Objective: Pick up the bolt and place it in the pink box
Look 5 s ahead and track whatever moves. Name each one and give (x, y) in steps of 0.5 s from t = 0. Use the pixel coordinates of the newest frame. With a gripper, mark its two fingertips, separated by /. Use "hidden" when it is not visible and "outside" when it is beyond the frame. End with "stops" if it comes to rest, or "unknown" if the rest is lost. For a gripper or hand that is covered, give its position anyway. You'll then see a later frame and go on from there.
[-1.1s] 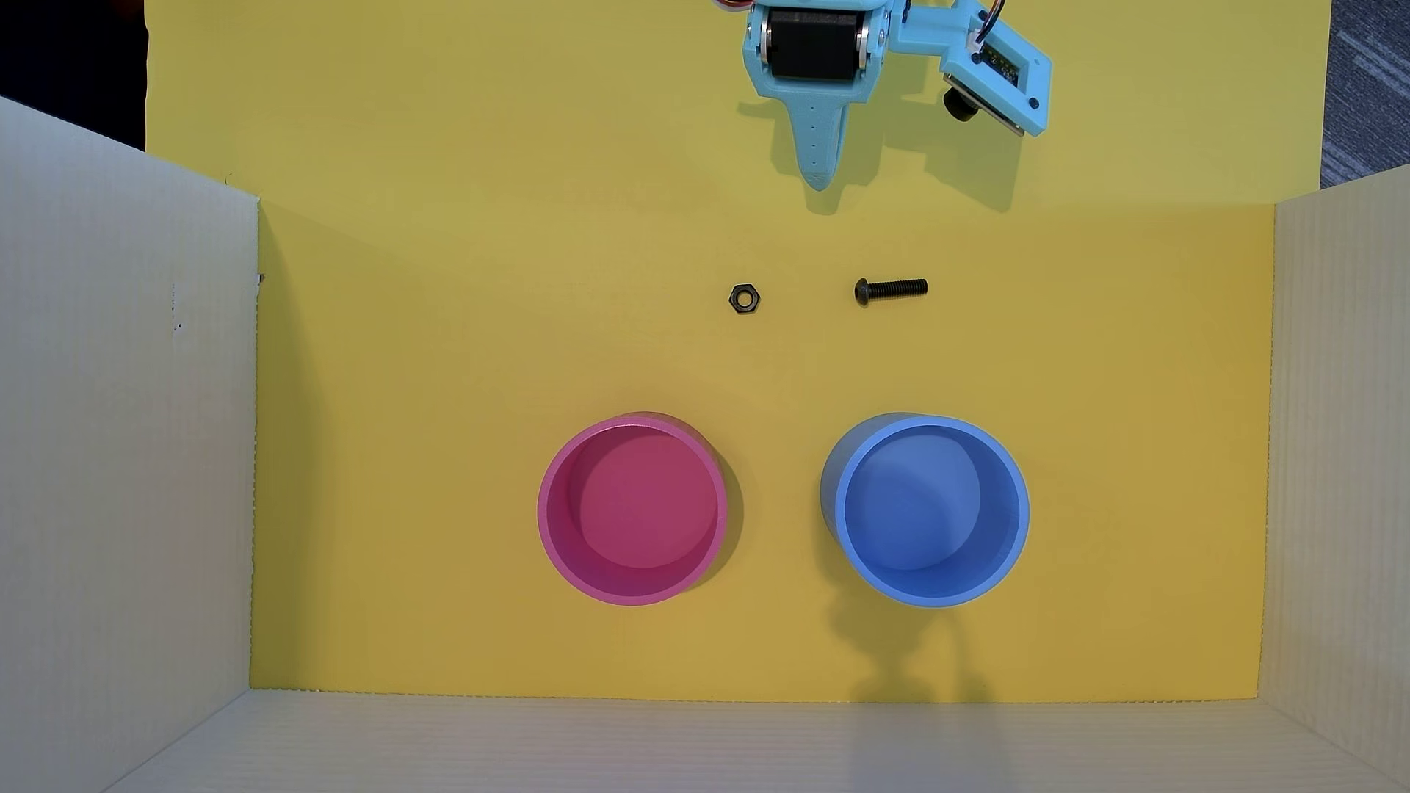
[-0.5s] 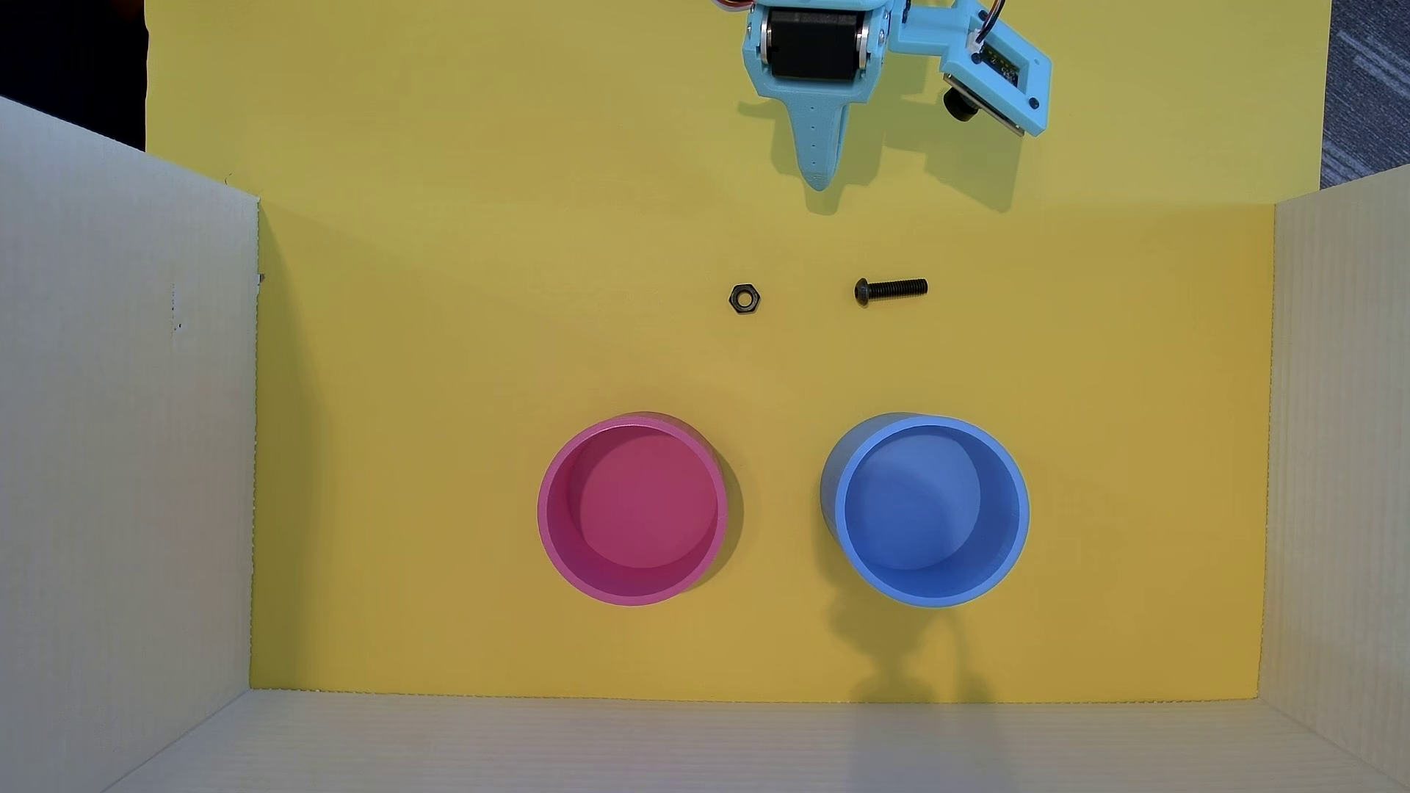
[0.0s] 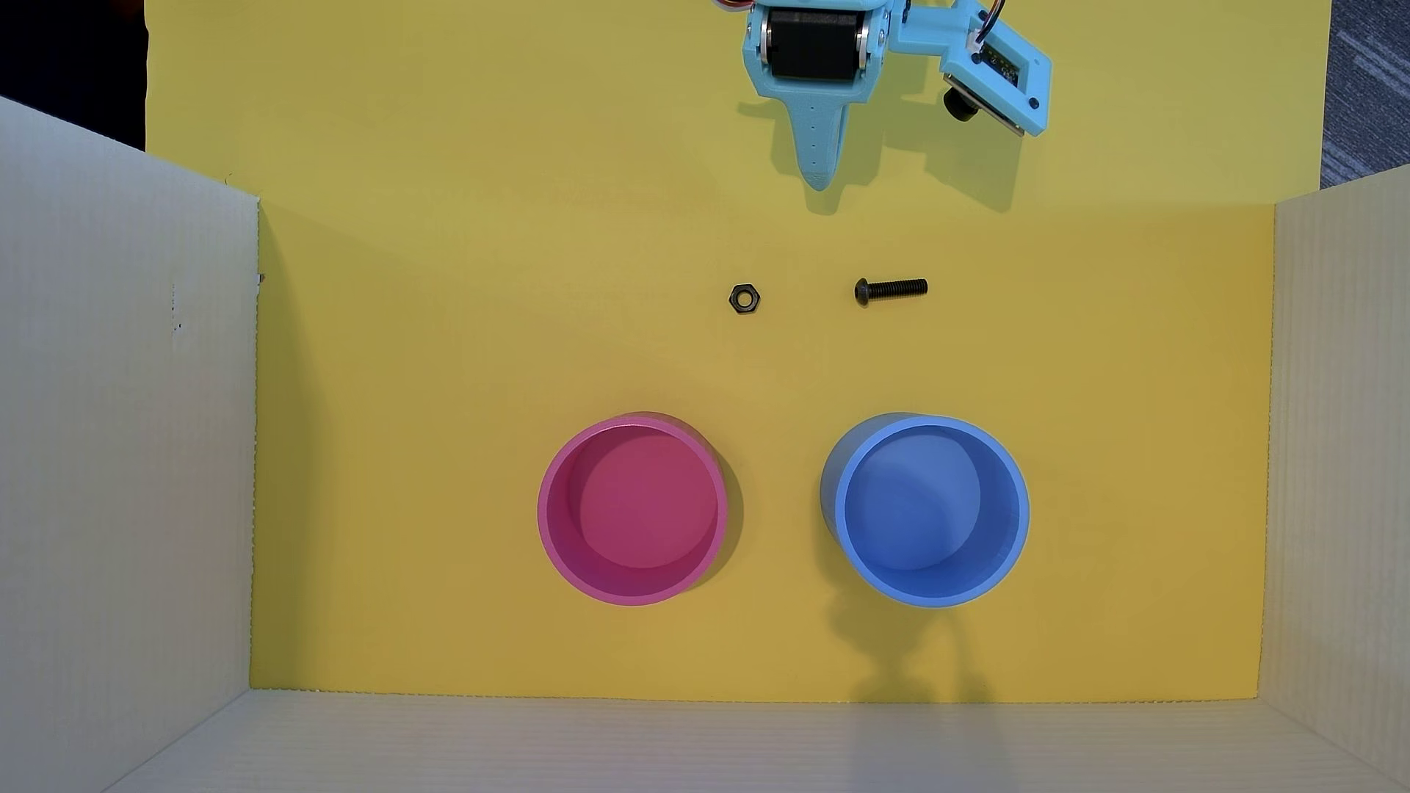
black bolt: (890, 291) (890, 291) (890, 291) (890, 291) (890, 291) (890, 291) hidden hidden (890, 291) (888, 284) (809, 324)
gripper: (816, 187)/(816, 186) (810, 187)/(810, 186) (687, 177)/(688, 176) (762, 138)/(768, 122) (788, 187)/(786, 161) (818, 204)/(814, 177) (852, 262)/(847, 237) (856, 291)/(851, 266) (899, 274)/(890, 249) (896, 272)/(888, 249) (894, 276)/(892, 271)

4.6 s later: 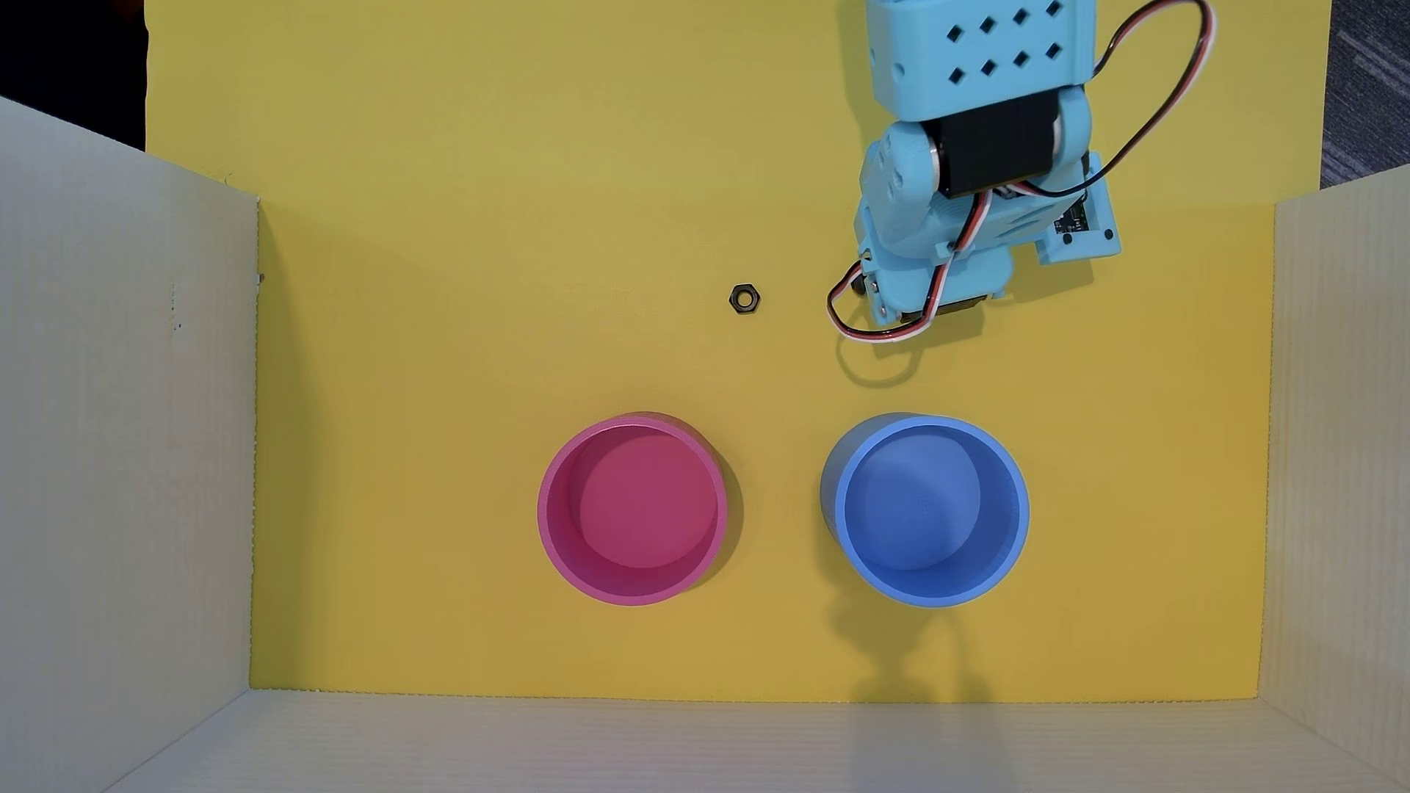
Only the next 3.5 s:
black bolt: (888, 282) (789, 334) (693, 408) (619, 493) hidden (674, 452) stops
gripper: (896, 272)/(893, 262) (890, 299)/(888, 294) (669, 392)/(671, 386) (643, 504)/(644, 498) (647, 499)/(659, 441) (769, 386)/(769, 384) (787, 267)/(787, 266) (770, 229)/(770, 228)

